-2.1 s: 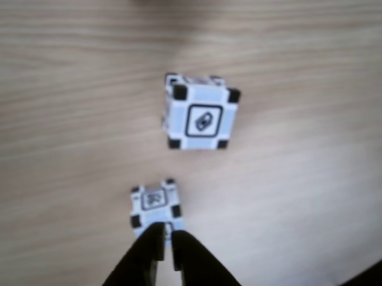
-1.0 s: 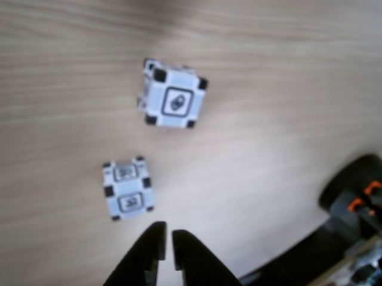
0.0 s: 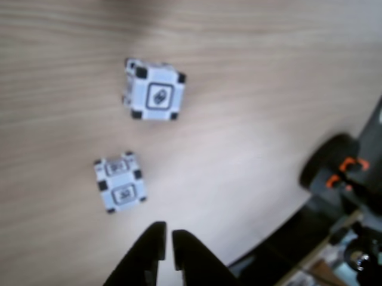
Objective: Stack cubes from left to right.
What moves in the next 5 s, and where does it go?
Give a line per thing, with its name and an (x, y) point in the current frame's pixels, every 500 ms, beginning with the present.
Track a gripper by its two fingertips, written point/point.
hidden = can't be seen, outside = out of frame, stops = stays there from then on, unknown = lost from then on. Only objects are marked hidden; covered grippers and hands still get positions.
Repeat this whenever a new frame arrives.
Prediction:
white cube with diamond and chevron symbol: hidden (117, 2) (176, 26) (220, 92) (238, 111) (199, 98) (198, 99) (216, 107) (236, 155) (230, 178) (252, 186)
white cube with paperclip symbol: (154, 91) (160, 109) (185, 162) (192, 217) (190, 235) (159, 219) (164, 221) (192, 237) (190, 266) (192, 274) (209, 277)
black two-finger gripper: (161, 223)/(178, 231) (161, 223)/(178, 231) (161, 223)/(178, 231) (161, 223)/(178, 231) (160, 223)/(192, 229) (159, 224)/(292, 228) (159, 224)/(381, 265) (159, 224)/(381, 280) stops

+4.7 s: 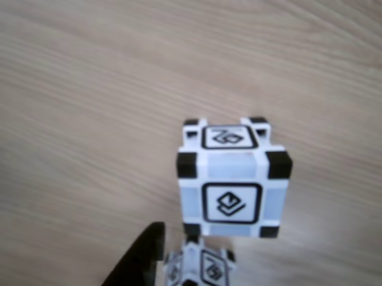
white cube with diamond and chevron symbol: (232, 179) (265, 191) (291, 217) (308, 215) (325, 213) (329, 211) (299, 211) (269, 210) (261, 208) stops
white cube with paperclip symbol: (198, 275) (217, 279) (209, 284) (218, 284) (228, 285) (230, 285) hidden hidden hidden hidden (173, 222)
black two-finger gripper: (159, 224)/(381, 283) (159, 224)/(381, 283) (159, 224)/(381, 283) (159, 224)/(381, 283) (159, 224)/(381, 283) (159, 224)/(380, 281) (159, 224)/(366, 264) (159, 224)/(352, 248) (159, 224)/(346, 243) stops

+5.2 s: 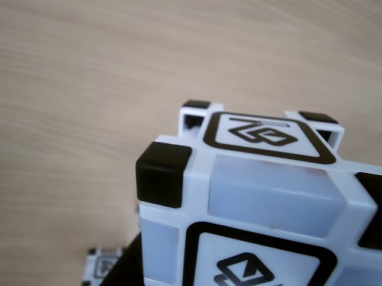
white cube with paperclip symbol: (173, 222) (189, 116) (183, 18) hidden hidden hidden hidden hidden hidden hidden hidden

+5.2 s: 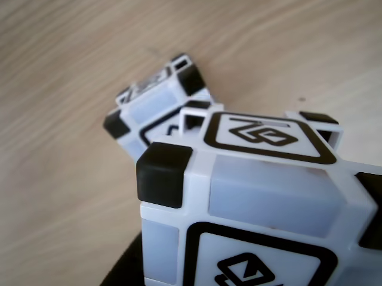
white cube with diamond and chevron symbol: (260, 207) (260, 207) (262, 212) (265, 218) (267, 223) (239, 243) (208, 264) (182, 282) hidden hidden hidden
white cube with paperclip symbol: hidden hidden hidden hidden hidden hidden hidden (287, 138) (279, 174) (276, 198) (277, 208)
black two-finger gripper: (159, 224)/(343, 242) (159, 224)/(343, 242) (159, 224)/(355, 250) (159, 224)/(368, 259) (159, 224)/(381, 268) (159, 224)/(381, 269) stops

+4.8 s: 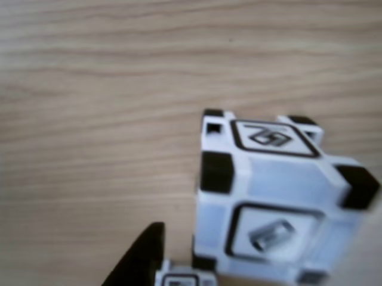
white cube with paperclip symbol: (278, 200) (276, 225) (272, 232) (251, 229) stops
black two-finger gripper: (159, 224)/(381, 271) (159, 224)/(381, 271) (159, 224)/(374, 263) (159, 224)/(340, 241) stops

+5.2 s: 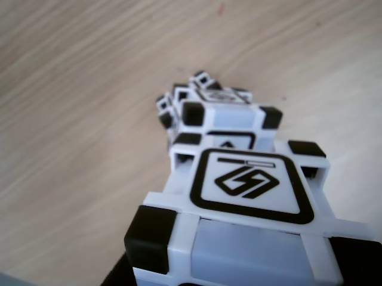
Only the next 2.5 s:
white cube with diamond and chevron symbol: (224, 131) (236, 136) (240, 141) (214, 185) (189, 244) (182, 265)
white cube with paperclip symbol: (251, 229) (252, 229) (265, 229) (233, 248) (192, 275) (180, 284)
black two-finger gripper: (159, 224)/(341, 241) (159, 224)/(342, 242) (159, 224)/(356, 247) (159, 224)/(375, 256) (159, 224)/(297, 239) (159, 224)/(202, 229)

